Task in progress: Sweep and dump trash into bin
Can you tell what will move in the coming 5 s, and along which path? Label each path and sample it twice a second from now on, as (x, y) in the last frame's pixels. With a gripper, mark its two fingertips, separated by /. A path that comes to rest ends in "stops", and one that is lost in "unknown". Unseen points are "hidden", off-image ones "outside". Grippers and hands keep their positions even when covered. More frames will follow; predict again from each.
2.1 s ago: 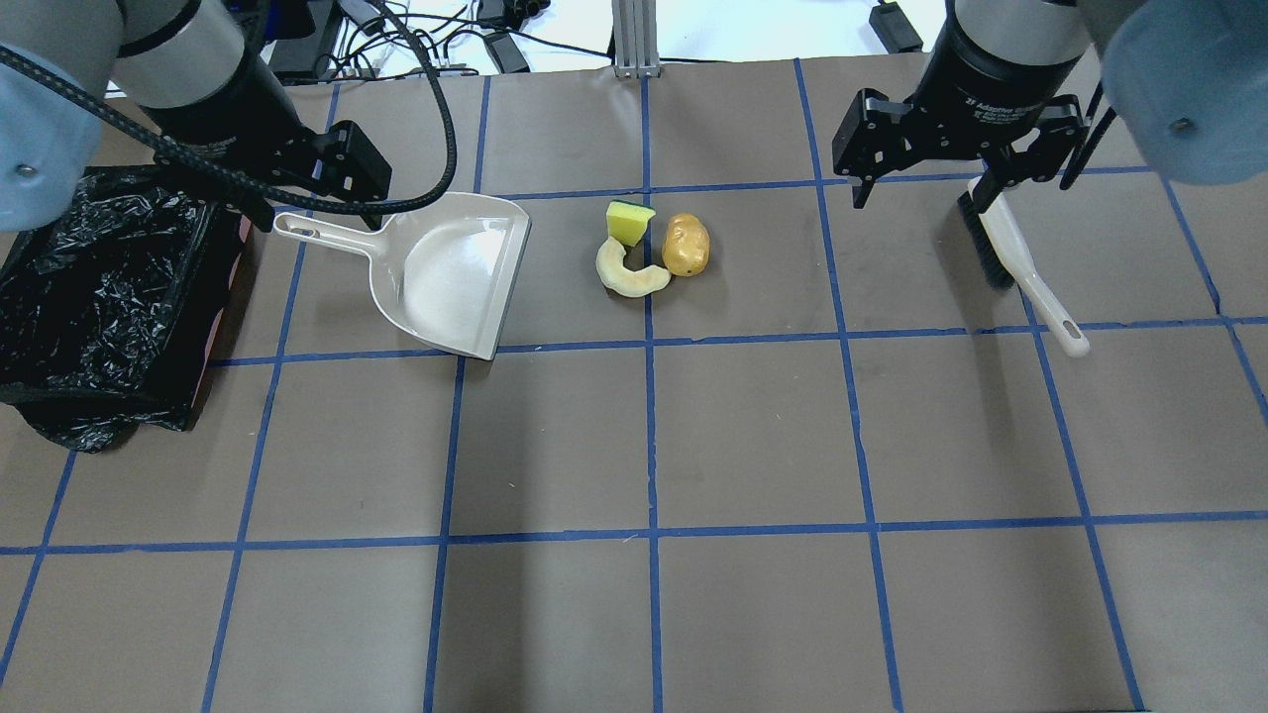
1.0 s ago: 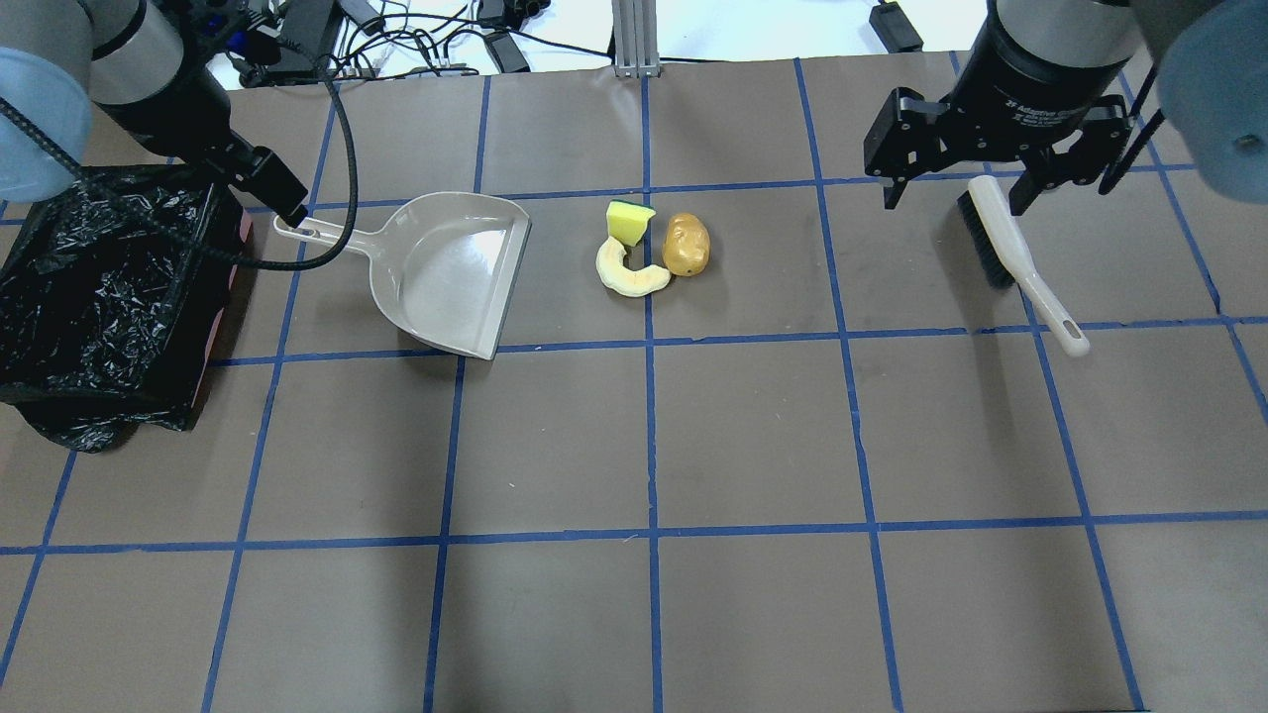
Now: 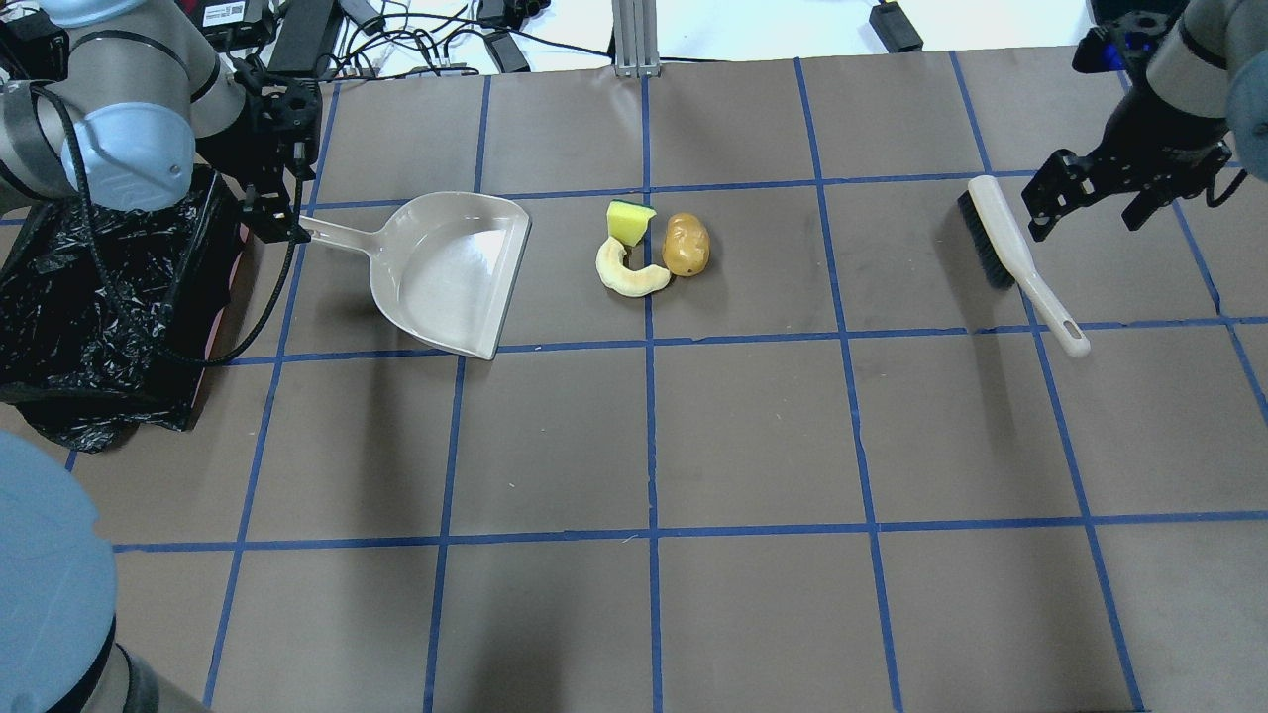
white hand brush with black bristles: (1016, 255) (1016, 255) (1016, 255) (1016, 255) (1016, 255) (1015, 256) (1010, 257) (1006, 256) (1008, 234) (976, 208) (884, 214)
robot's left gripper: (309, 183)/(305, 240) (337, 182)/(325, 237) (356, 205)/(340, 257) (351, 217)/(333, 269) (339, 226)/(320, 276) (338, 230)/(320, 275) (339, 244)/(326, 275) (336, 248)/(329, 266) (343, 241)/(337, 260) stops
robot's right gripper: (1036, 232)/(1124, 222) (1035, 268)/(1110, 255) (1022, 293)/(1090, 279) (1014, 323)/(1079, 308) (1020, 335)/(1078, 323) (1027, 334)/(1077, 324) (1031, 334)/(1070, 327) (1041, 333)/(1060, 329) (1043, 315)/(1064, 312) (993, 280)/(1015, 281) (881, 288)/(903, 289)

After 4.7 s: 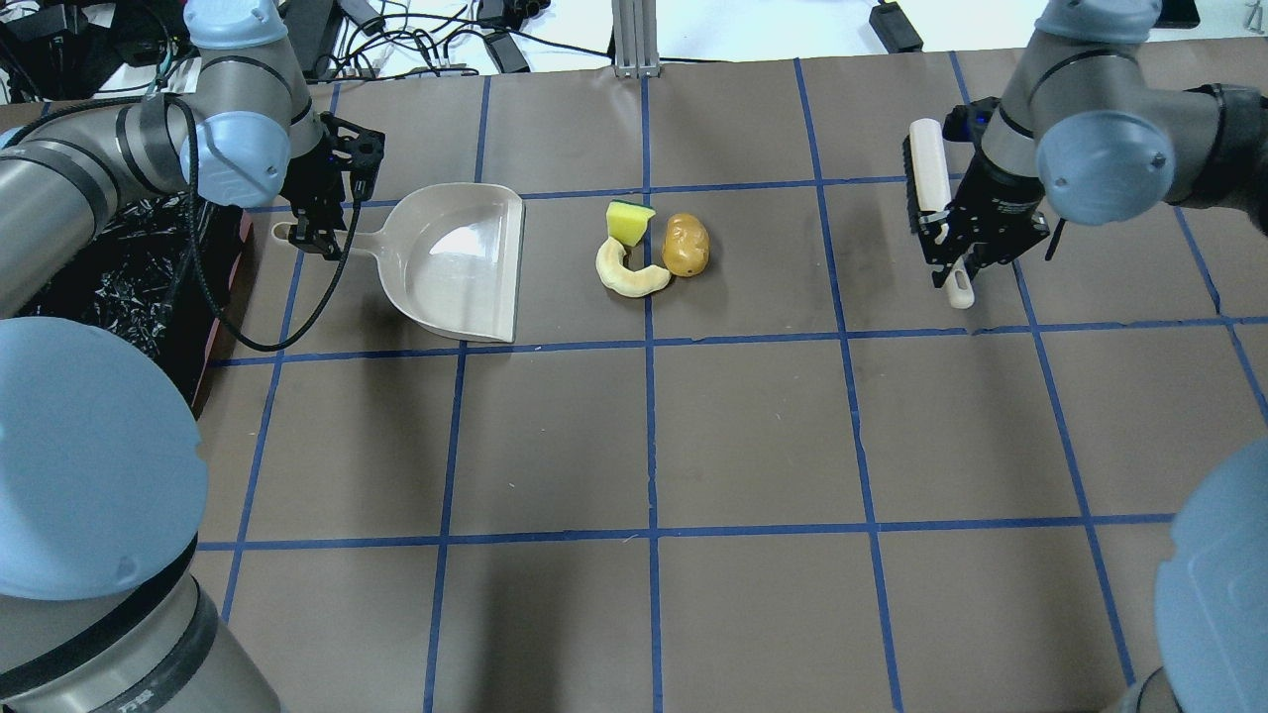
white hand brush with black bristles: (937, 206) (847, 221) (786, 241) (743, 260) (718, 270) (695, 271) (655, 270) (600, 275) (544, 285) (495, 292) (454, 295)
yellow-green sponge: (630, 222) (630, 222) (630, 222) (630, 222) (630, 222) (625, 220) (604, 217) (567, 212) (502, 219) (464, 228) hidden
pale yellow curved peel: (628, 273) (628, 273) (628, 273) (628, 273) (628, 273) (627, 273) (609, 272) (570, 272) (524, 273) hidden hidden
golden-brown potato: (685, 246) (685, 246) (685, 246) (685, 246) (683, 245) (664, 244) (634, 243) hidden hidden hidden hidden
robot's right gripper: (943, 281)/(965, 281) (842, 294)/(864, 296) (775, 319)/(796, 321) (735, 343)/(756, 345) (710, 353)/(731, 355) (690, 357)/(711, 360) (646, 350)/(666, 353) (597, 358)/(618, 362) (545, 370)/(566, 374) (492, 378)/(513, 382) (451, 379)/(473, 384)

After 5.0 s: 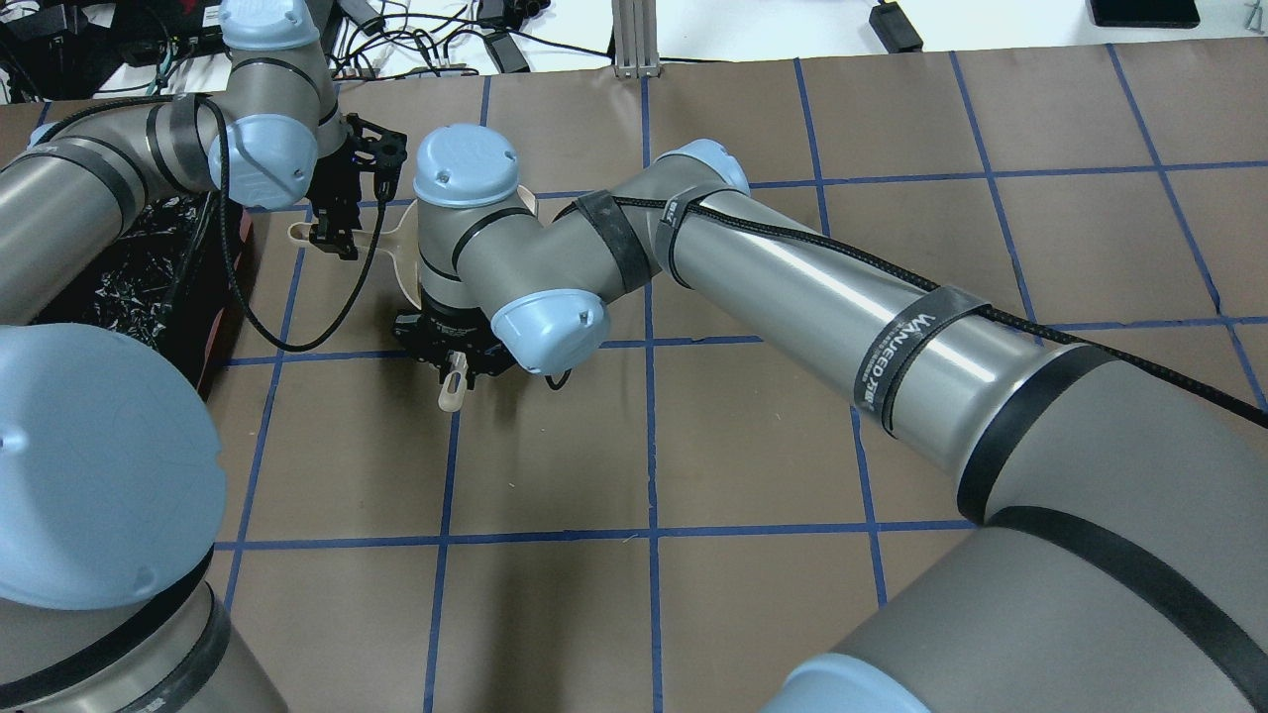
beige dustpan: (452, 259) (449, 257) (446, 254) (432, 238) (380, 222) (284, 205) (191, 218) (101, 243) (11, 268) (1, 281) (0, 279)
white hand brush with black bristles: (454, 295) (514, 255) (575, 215) (745, 175) (912, 169) (989, 205) (1008, 218) (1011, 222) stops
yellow-green sponge: hidden hidden (444, 224) (429, 209) (371, 196) (272, 181) (180, 190) (92, 208) (5, 227) hidden hidden
pale yellow curved peel: hidden hidden (450, 281) (436, 267) (382, 254) (287, 240) (192, 256) (98, 284) (5, 311) hidden hidden
golden-brown potato: hidden hidden (489, 236) (473, 218) (420, 200) (323, 182) (227, 196) (133, 223) (39, 250) (17, 270) (20, 272)
robot's left gripper: (356, 241)/(352, 260) (351, 239)/(347, 257) (350, 238)/(346, 257) (339, 229)/(335, 248) (275, 219)/(271, 239) (162, 208)/(158, 230) (26, 211)/(20, 234) outside outside outside outside
robot's right gripper: (451, 379)/(473, 384) (467, 347)/(489, 353) (548, 304)/(570, 311) (736, 243)/(760, 247) (904, 242)/(929, 245) (1010, 284)/(1034, 286) (1019, 291)/(1042, 290) (1036, 291)/(1058, 291) (1033, 298)/(1055, 297) stops

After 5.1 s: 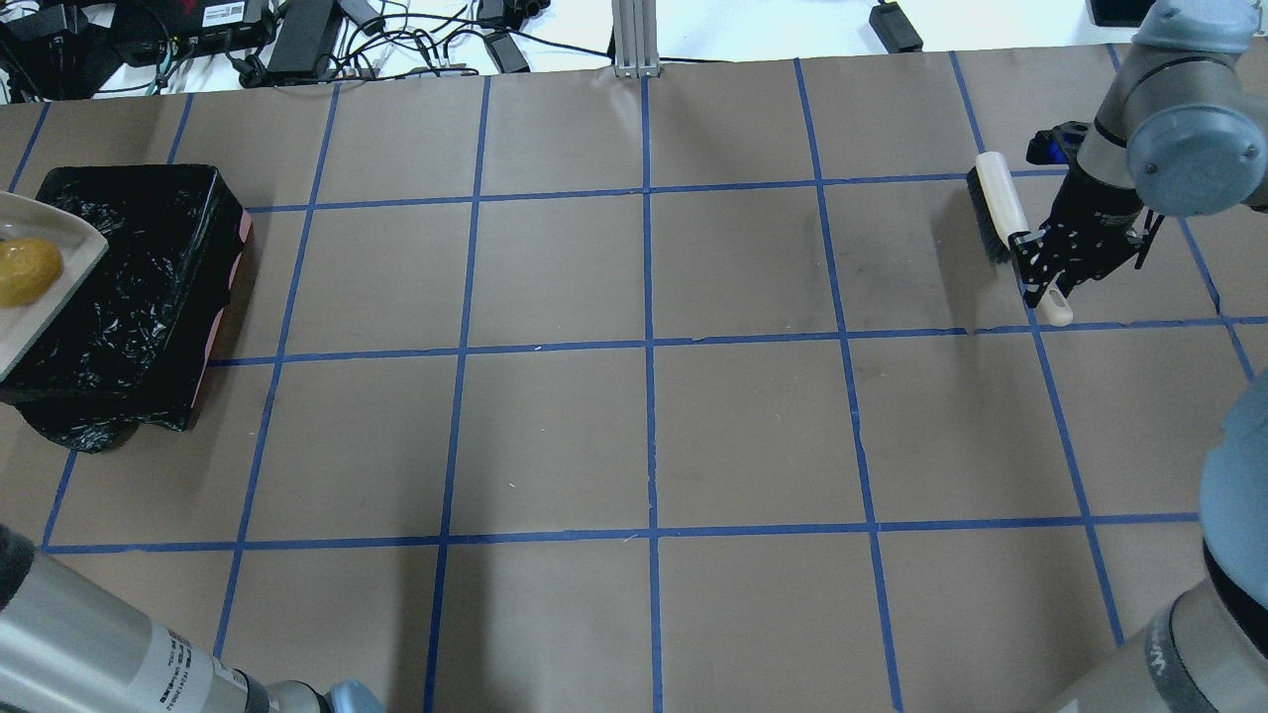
beige dustpan: (0, 277) (0, 276) (0, 269) (0, 265) (0, 253) (0, 240) (0, 230) (0, 221) (0, 212) (0, 203) (0, 194)
yellow-green sponge: hidden (0, 247) (1, 244) (10, 247) (9, 243) (7, 232) (10, 220) (13, 207) (14, 200) hidden hidden
golden-brown potato: (22, 271) (25, 274) (37, 269) (128, 305) (158, 317) stops
robot's right gripper: (1032, 302)/(1053, 301) (1029, 304)/(1051, 303) (1020, 296)/(1066, 294) (1035, 263)/(1115, 257) (1062, 194)/(1158, 183) (959, 177)/(1059, 166) (892, 204)/(993, 191) (890, 221)/(992, 208) (892, 224)/(994, 211) (894, 229)/(996, 215) (895, 238)/(998, 224)

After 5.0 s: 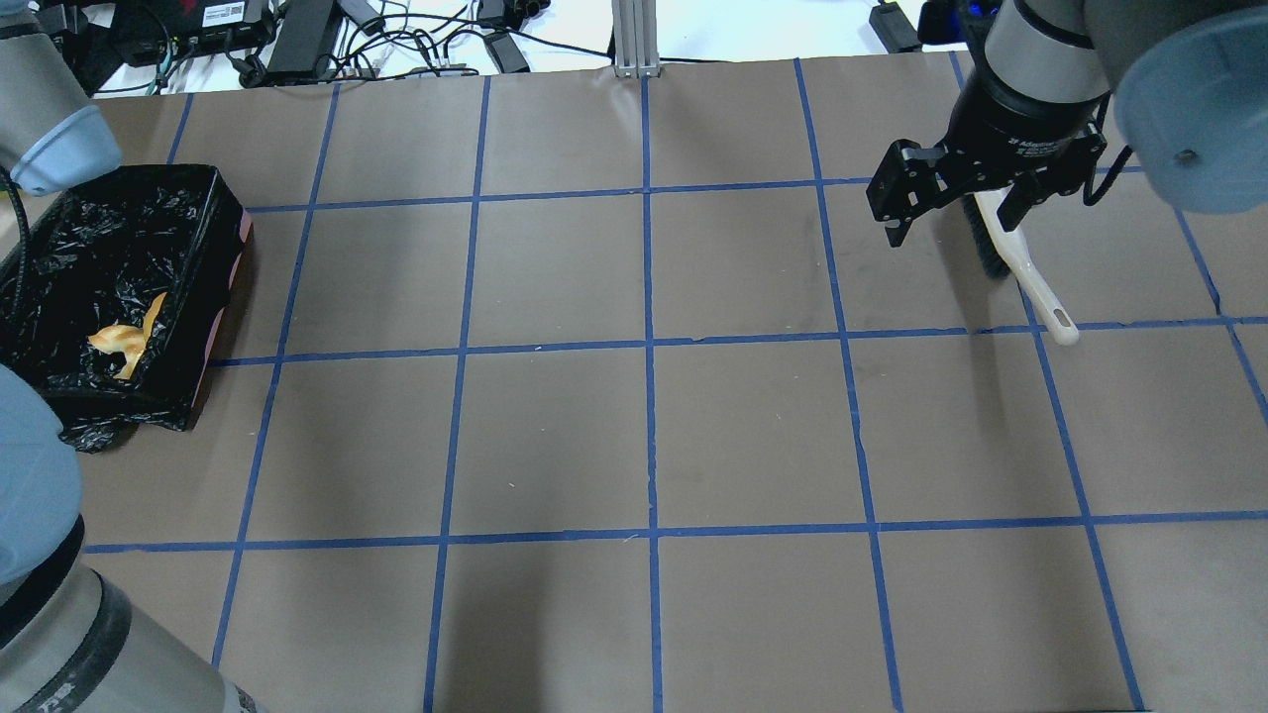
beige dustpan: (0, 194) (0, 194) (0, 190) (6, 179) (72, 154) (151, 131) (253, 162) (330, 195) (381, 221) (411, 232) (427, 244)
robot's left gripper: outside outside outside outside outside (10, 55)/outside (127, 109)/(116, 134) (231, 170)/(220, 192) (285, 196)/(274, 215) (319, 209)/(310, 227) (332, 214)/(322, 231)

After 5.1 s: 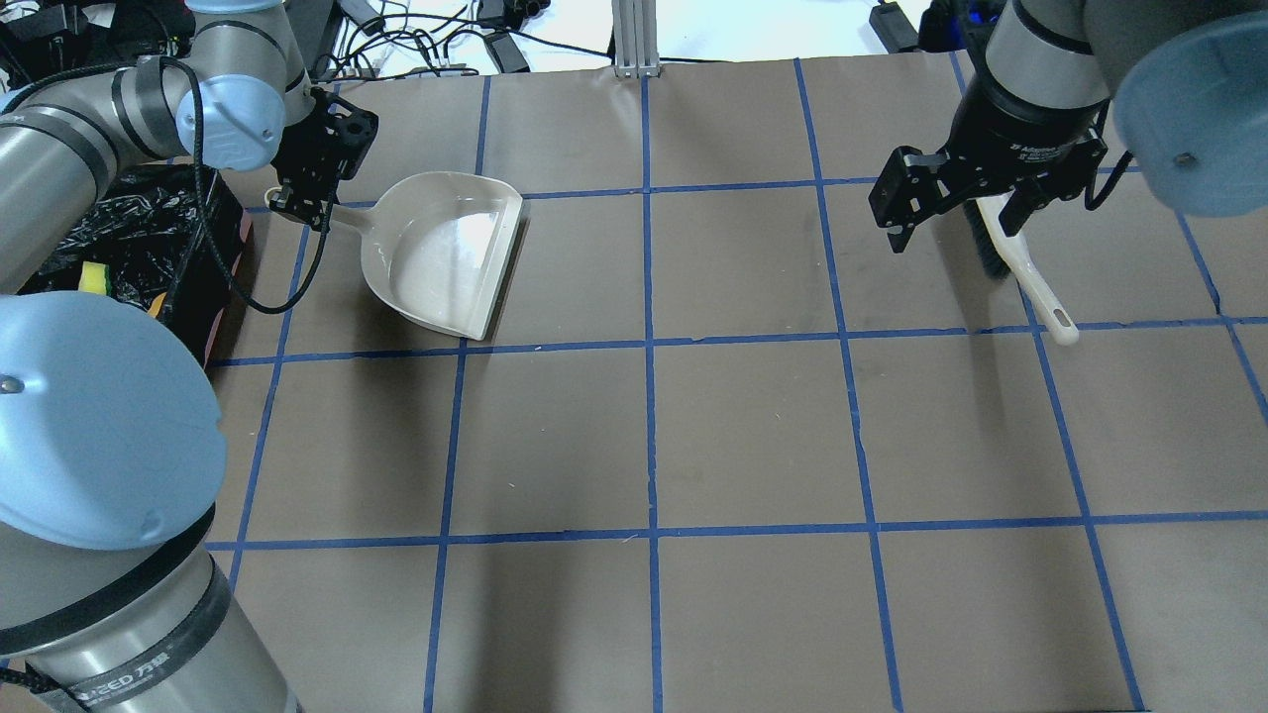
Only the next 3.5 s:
robot's left gripper: (334, 214)/(324, 232) (343, 215)/(334, 232) (347, 216)/(338, 234) (349, 207)/(335, 240) (331, 182)/(316, 227) (312, 161)/(316, 211) (248, 144)/(297, 194) (220, 171)/(316, 188)

